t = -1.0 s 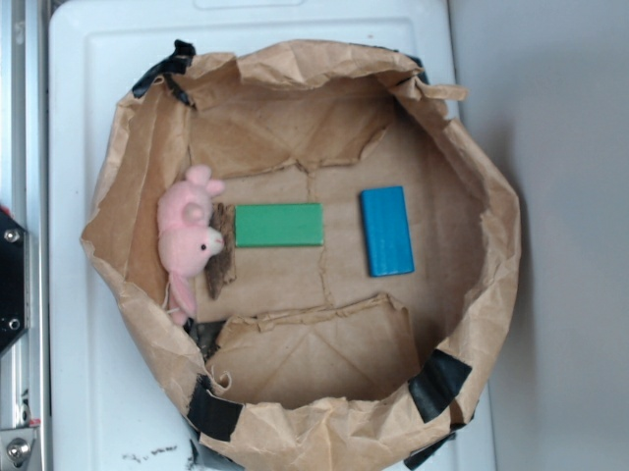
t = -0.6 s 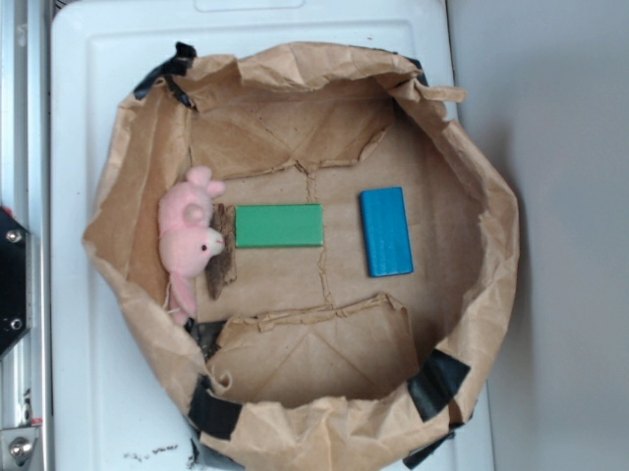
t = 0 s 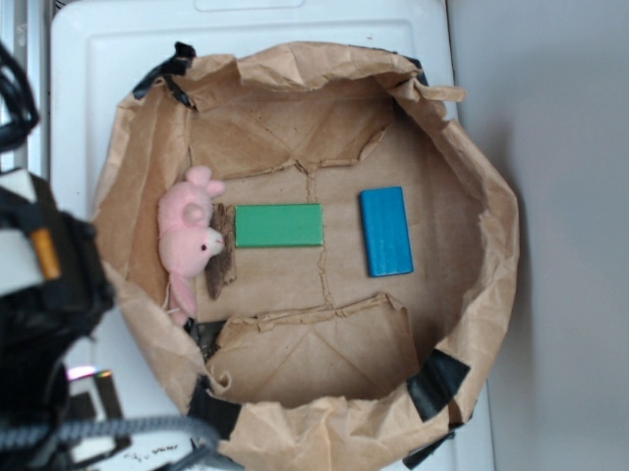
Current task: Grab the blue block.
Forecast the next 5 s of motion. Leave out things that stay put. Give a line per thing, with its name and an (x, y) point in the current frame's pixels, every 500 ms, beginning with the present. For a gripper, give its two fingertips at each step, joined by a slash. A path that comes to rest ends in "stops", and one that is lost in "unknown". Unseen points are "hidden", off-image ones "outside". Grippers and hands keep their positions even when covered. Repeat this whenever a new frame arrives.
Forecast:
black robot gripper: (67, 280)/(86, 372) (100, 243)/(136, 325) (143, 234)/(191, 310) (246, 237)/(303, 304) (350, 241)/(415, 297) (389, 240)/(457, 289) (378, 226)/(443, 273) (355, 201)/(414, 249) (333, 197)/(384, 249) (354, 216)/(406, 268) (364, 227)/(417, 278)

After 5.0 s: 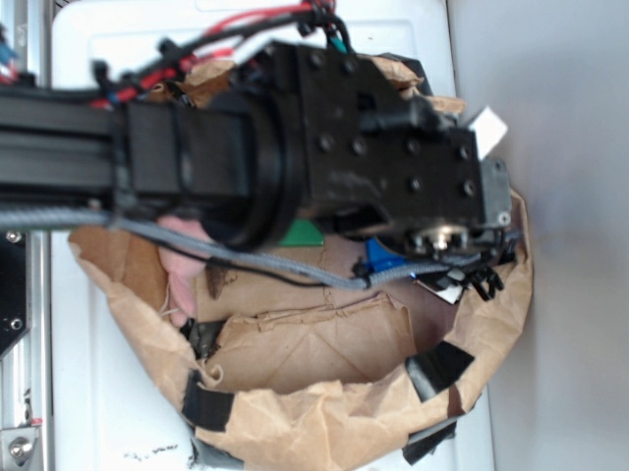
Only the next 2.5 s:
black robot gripper: (364, 227)/(417, 278) (365, 228)/(424, 274) (364, 228)/(423, 273) (362, 228)/(418, 270) (361, 226)/(415, 266) (360, 223)/(413, 263)

